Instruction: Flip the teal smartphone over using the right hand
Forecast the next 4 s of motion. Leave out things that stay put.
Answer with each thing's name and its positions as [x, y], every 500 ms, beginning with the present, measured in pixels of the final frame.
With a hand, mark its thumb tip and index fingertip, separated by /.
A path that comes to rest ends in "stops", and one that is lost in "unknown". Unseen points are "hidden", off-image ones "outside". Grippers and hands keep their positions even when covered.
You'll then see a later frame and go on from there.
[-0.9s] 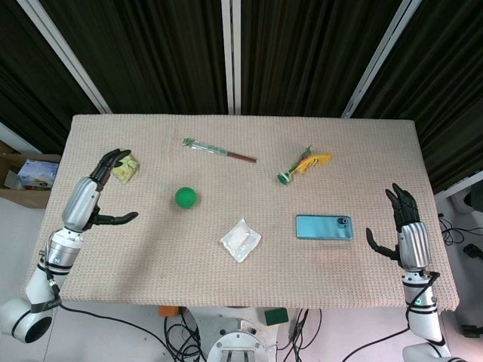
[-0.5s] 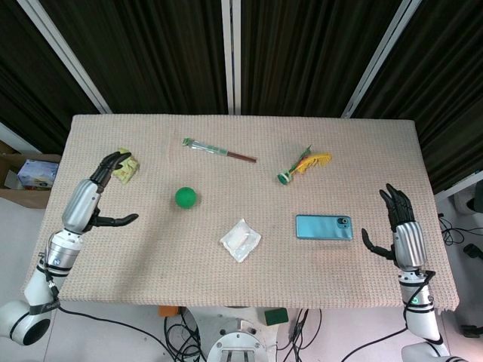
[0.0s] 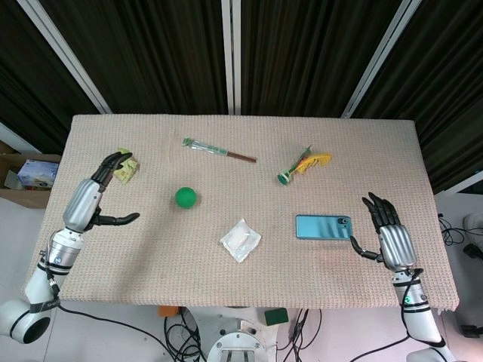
teal smartphone: [324, 227] [324, 227] [324, 227] [323, 227] [322, 225] [321, 221] [322, 215] [322, 208] [321, 201]
right robot hand: [351, 237]/[362, 198] [328, 254]/[331, 207] [327, 248]/[325, 204] [327, 241]/[321, 203] [325, 237]/[318, 206] [324, 231]/[316, 208] [327, 222]/[317, 204] [328, 212]/[321, 199] [331, 207]/[321, 179]

